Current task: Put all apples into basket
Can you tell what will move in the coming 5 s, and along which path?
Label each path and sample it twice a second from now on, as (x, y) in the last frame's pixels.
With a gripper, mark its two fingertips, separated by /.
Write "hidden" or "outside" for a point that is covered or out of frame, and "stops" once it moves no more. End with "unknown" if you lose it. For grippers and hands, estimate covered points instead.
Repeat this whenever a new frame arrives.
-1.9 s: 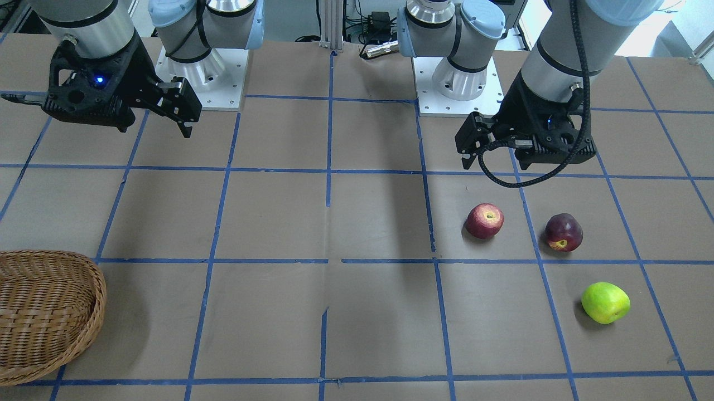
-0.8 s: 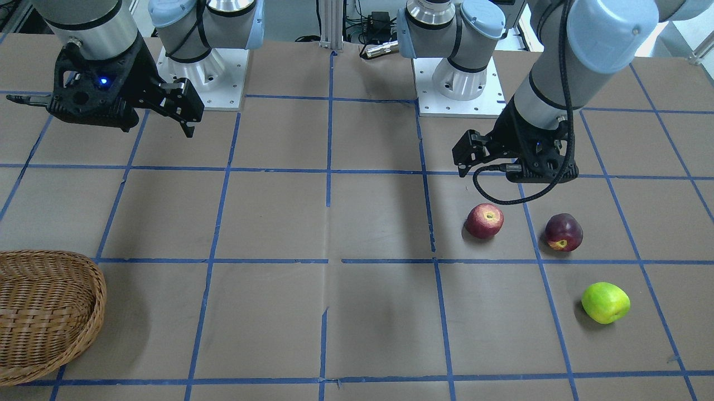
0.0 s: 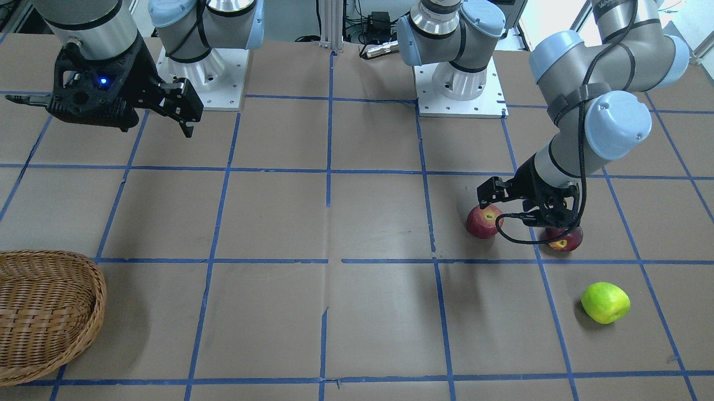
red apple: (484, 221) (484, 221) (484, 221) (484, 221) (468, 224) (445, 230) (400, 237) (334, 245) (322, 251) (320, 257) (320, 260)
robot's left gripper: (518, 213)/(481, 209) (511, 217)/(476, 213) (506, 222)/(472, 218) (506, 222)/(471, 218) (500, 219)/(467, 216) (489, 227)/(460, 226) (391, 233)/(359, 235) (342, 239)/(310, 241) (362, 247)/(321, 249) (455, 242)/(412, 241) (556, 219)/(514, 209)
robot's right gripper: (188, 134)/(130, 129) (188, 134)/(130, 129) (189, 134)/(131, 129) (189, 134)/(131, 129) (189, 135)/(132, 129) (189, 135)/(132, 129) (189, 135)/(132, 129) (190, 134)/(133, 129) (202, 148)/(149, 143) (228, 186)/(176, 181) (305, 240)/(261, 230)

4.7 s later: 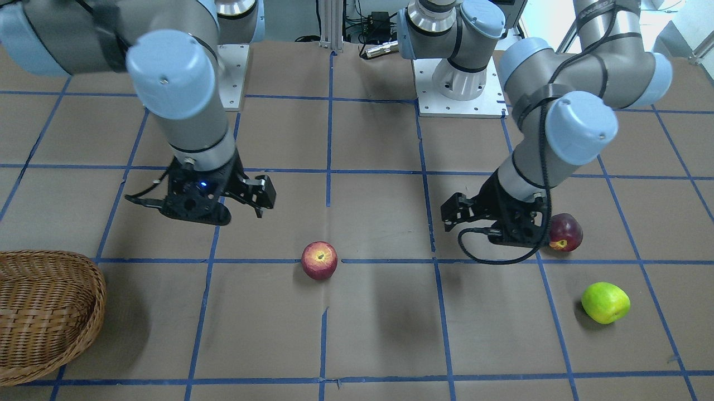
red apple: (319, 260) (320, 260) (321, 261) (321, 262) (295, 260) (264, 259) (155, 266) (46, 272) (6, 289) (15, 305) (20, 309)
dark purple apple: (563, 233) (563, 233) (563, 233) (563, 233) (564, 235) (560, 237) (479, 247) (398, 257) (347, 274) (336, 283) (340, 279)
robot's left gripper: (492, 232)/(449, 228) (576, 216)/(536, 203) (602, 216)/(562, 202) (596, 227)/(558, 213) (583, 233)/(548, 220) (577, 240)/(546, 229) (524, 239)/(492, 229) (411, 245)/(376, 244) (358, 263)/(323, 266) (360, 266)/(318, 269) (452, 258)/(406, 257)
robot's right gripper: (258, 212)/(209, 205) (319, 244)/(277, 233) (335, 249)/(295, 239) (339, 259)/(301, 250) (332, 262)/(299, 256) (282, 257)/(246, 246) (129, 266)/(88, 253) (25, 261)/outside (10, 288)/outside (32, 302)/outside (31, 301)/outside

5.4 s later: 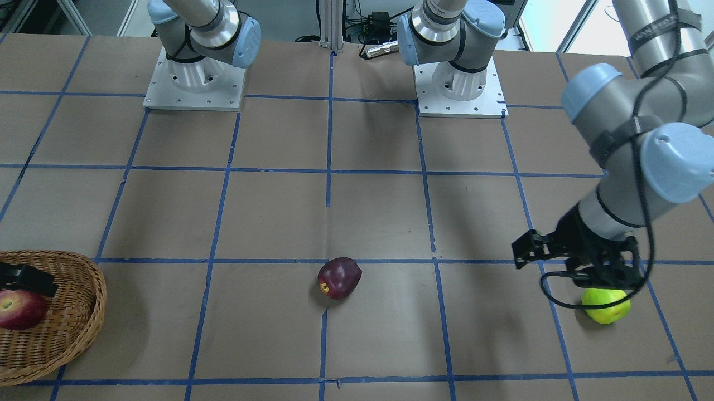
dark purple apple: (339, 278) (342, 280) (343, 281) (343, 281) (343, 281) (344, 281) (288, 277) (177, 270) (66, 263) (9, 260) hidden
green apple: (605, 302) (605, 302) (605, 302) (606, 303) (609, 304) (611, 305) (554, 294) (465, 285) (375, 275) (326, 274) (319, 280)
robot's left gripper: (563, 267)/(517, 264) (630, 276)/(589, 278) (637, 292)/(597, 293) (628, 298)/(590, 298) (623, 301)/(586, 301) (625, 300)/(589, 300) (564, 285)/(528, 280) (457, 277)/(422, 275) (368, 273)/(330, 273) (349, 265)/(309, 267) (391, 245)/(341, 245)
robot's right gripper: (52, 292)/(4, 287) (199, 287)/(155, 269) (293, 281)/(259, 253) (340, 288)/(310, 259) (350, 293)/(321, 265) (350, 298)/(322, 271) (346, 300)/(320, 277) (257, 294)/(226, 271) (83, 278)/(44, 261) outside outside

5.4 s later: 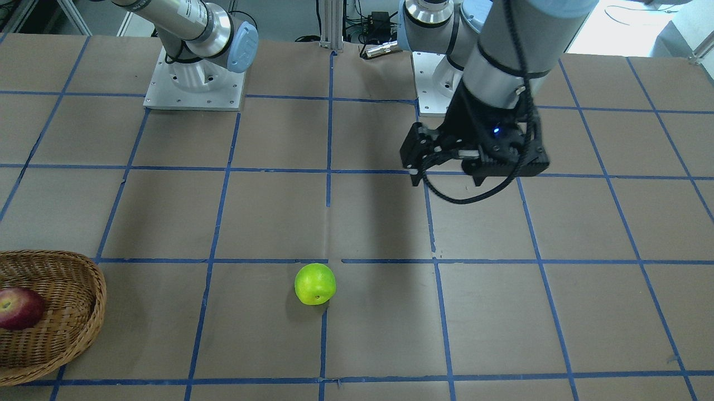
green apple: (315, 284) (315, 284) (315, 284) (315, 284) (315, 284) (314, 285) (314, 287) (314, 289) (309, 292) (272, 296) (150, 300)
robot's left gripper: (468, 186)/(412, 186) (527, 162)/(469, 158) (537, 159)/(479, 156) (535, 153)/(478, 150) (531, 153)/(474, 150) stops
robot's right gripper: outside outside outside (118, 291)/(65, 277) (263, 281)/(213, 282) (326, 281)/(280, 289) (339, 274)/(296, 285) (333, 278)/(291, 288) (332, 282)/(293, 292) (301, 293)/(258, 302) (128, 305)/(76, 306)

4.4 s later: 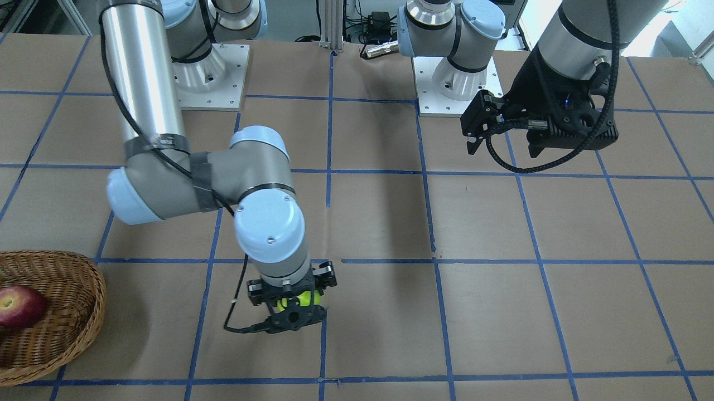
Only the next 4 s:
green apple: (298, 295) (176, 299) (54, 303) (42, 299) (57, 294) (64, 293) stops
robot's right gripper: (318, 290)/(277, 300) (167, 304)/(115, 307) (59, 306)/(7, 306) (66, 298)/(20, 298) (61, 293)/(11, 292) (54, 260)/outside (147, 198)/(90, 189) (192, 140)/(139, 132) (197, 123)/(143, 116)

